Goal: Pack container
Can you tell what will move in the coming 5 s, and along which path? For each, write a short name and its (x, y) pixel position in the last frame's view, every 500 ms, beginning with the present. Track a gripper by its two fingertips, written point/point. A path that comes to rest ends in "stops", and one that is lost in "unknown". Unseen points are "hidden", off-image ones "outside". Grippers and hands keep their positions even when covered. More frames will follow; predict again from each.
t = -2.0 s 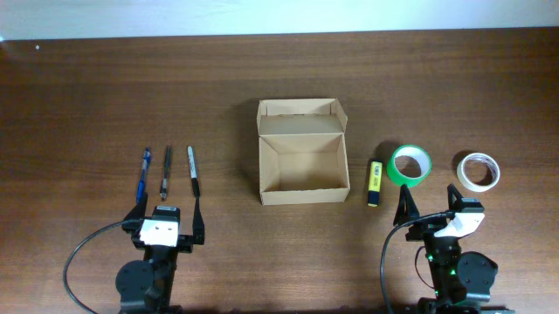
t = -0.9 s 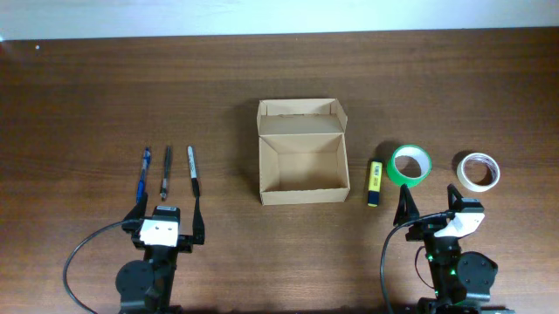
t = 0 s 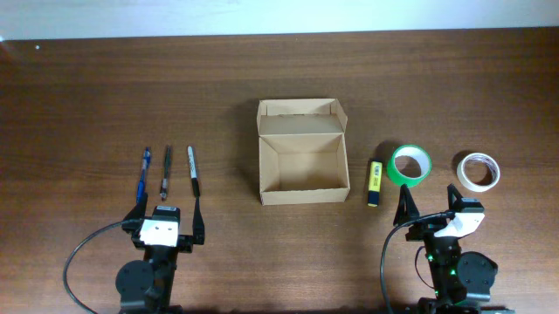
robot's left gripper: (148, 195)/(196, 199) (148, 195)/(196, 199) (148, 195)/(196, 199) (148, 195)/(196, 199) (147, 195)/(196, 199) (159, 192)/(206, 202) (119, 178)/(186, 197) (105, 165)/(179, 197) (101, 143)/(177, 185) (99, 144)/(176, 185) (95, 152)/(172, 188)
robot's right gripper: (406, 186)/(449, 187) (406, 186)/(449, 187) (406, 186)/(449, 187) (401, 187)/(443, 185) (406, 229)/(459, 211) (405, 261)/(460, 236) (445, 266)/(520, 238) (437, 201)/(499, 181) (439, 123)/(497, 115) (426, 124)/(476, 123) (416, 125)/(450, 124)

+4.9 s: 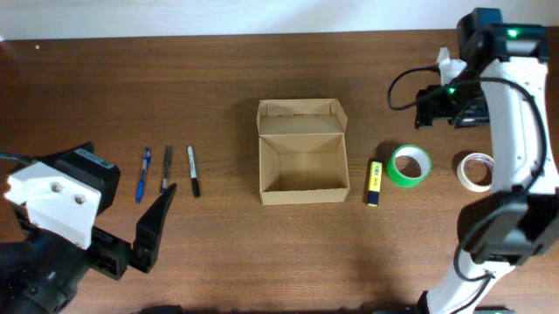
green tape roll: (409, 166) (409, 166) (408, 167) (399, 166) (390, 154) (382, 138) (346, 144) (313, 158) (315, 160) (321, 162) (322, 164)
robot's left gripper: (96, 149)/(173, 187) (92, 154)/(168, 189) (87, 155)/(165, 188) stops
robot's right gripper: (417, 125)/(452, 125) (412, 141)/(444, 141) (404, 165)/(432, 166) (414, 164)/(419, 164) (417, 164)/(417, 164) (452, 119)/(452, 119) (339, 143)/(339, 143) (329, 149)/(329, 149) (331, 153)/(331, 153) (340, 158)/(345, 156) (342, 160)/(353, 155)

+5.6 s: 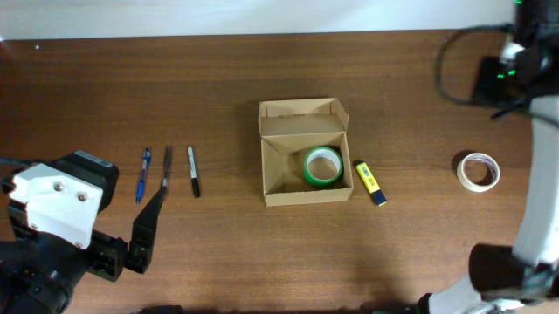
white tape roll: (478, 172) (478, 172) (478, 172) (478, 172) (477, 175) (476, 180) hidden hidden hidden hidden (292, 174)
robot's left gripper: (86, 158)/(164, 191) (86, 158)/(164, 191) (88, 160)/(164, 194) (89, 163)/(165, 197) (87, 163)/(164, 196) (87, 163)/(163, 196) (83, 159)/(161, 192) (73, 158)/(154, 189) stops
robot's right gripper: (487, 92)/(520, 98) (480, 157)/(513, 171) (452, 176)/(481, 189) (449, 168)/(478, 179) (444, 173)/(472, 182) (455, 178)/(456, 178) (459, 177)/(459, 177) (436, 75)/(437, 75) (286, 145)/(286, 145) (274, 174)/(274, 174) (279, 189)/(280, 188)

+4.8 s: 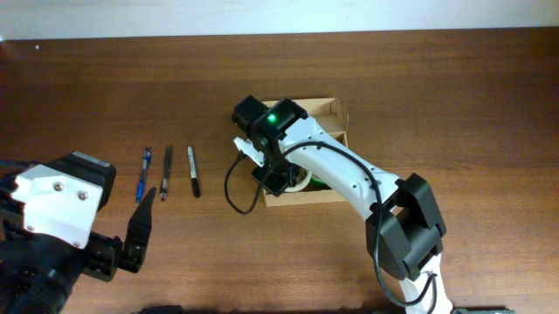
white tape roll: (292, 172) (293, 181) (293, 182) (293, 182) (293, 182) (293, 182) (289, 182) stops
open cardboard box: (306, 154) (305, 154) (304, 155) (304, 155) (304, 155) (304, 155) (300, 155) (296, 155) stops
robot's left gripper: (74, 162)/(154, 192) (74, 162)/(154, 192) (76, 162)/(154, 191) (90, 160)/(161, 186) (88, 156)/(160, 183) (88, 155)/(160, 182) (87, 154)/(160, 181) (88, 155)/(160, 182) (94, 155)/(165, 185) stops
robot's right gripper: (278, 187)/(279, 187) (273, 195)/(285, 182) (253, 145)/(282, 114) (385, 75)/(437, 70) (389, 155)/(430, 149) (375, 180)/(413, 172) (356, 182)/(391, 173) (353, 184)/(387, 174) (349, 184)/(381, 174) (355, 181)/(384, 172) (377, 181)/(408, 176)

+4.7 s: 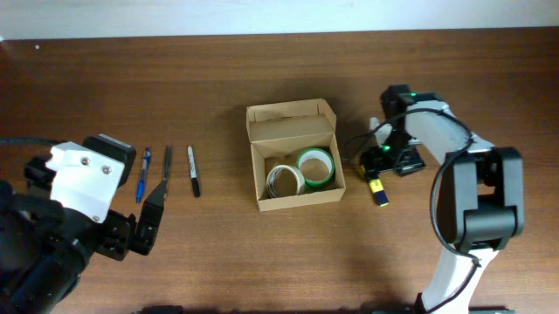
yellow highlighter: (375, 185) (383, 185) (384, 185) (386, 185) (388, 188) (396, 122) (318, 156) (306, 164) (313, 162) (319, 160) (321, 168)
robot's right gripper: (369, 182)/(399, 175) (375, 182)/(404, 177) (379, 180)/(391, 178) (378, 180)/(391, 179) (385, 183)/(387, 183) (396, 108)/(398, 107) (299, 153)/(301, 152) (295, 163)/(296, 162) (313, 153)/(314, 152) (311, 154)/(316, 150) (314, 161)/(317, 159)

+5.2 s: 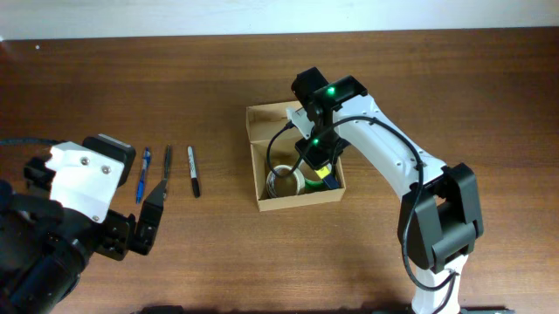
robot's left gripper: (93, 155)/(164, 184) (89, 148)/(162, 177) (85, 139)/(158, 166) (108, 125)/(166, 145) (114, 148)/(164, 158) (111, 145)/(163, 155) (102, 133)/(155, 146) (105, 130)/(148, 144) (124, 160)/(157, 166) (124, 174)/(154, 175) (117, 179)/(145, 178)
robot's right gripper: (315, 165)/(319, 163) (306, 173)/(331, 156) (307, 119)/(353, 88) (443, 105)/(528, 93) outside (531, 152)/outside (498, 153)/(546, 182) (493, 151)/(541, 178) stops

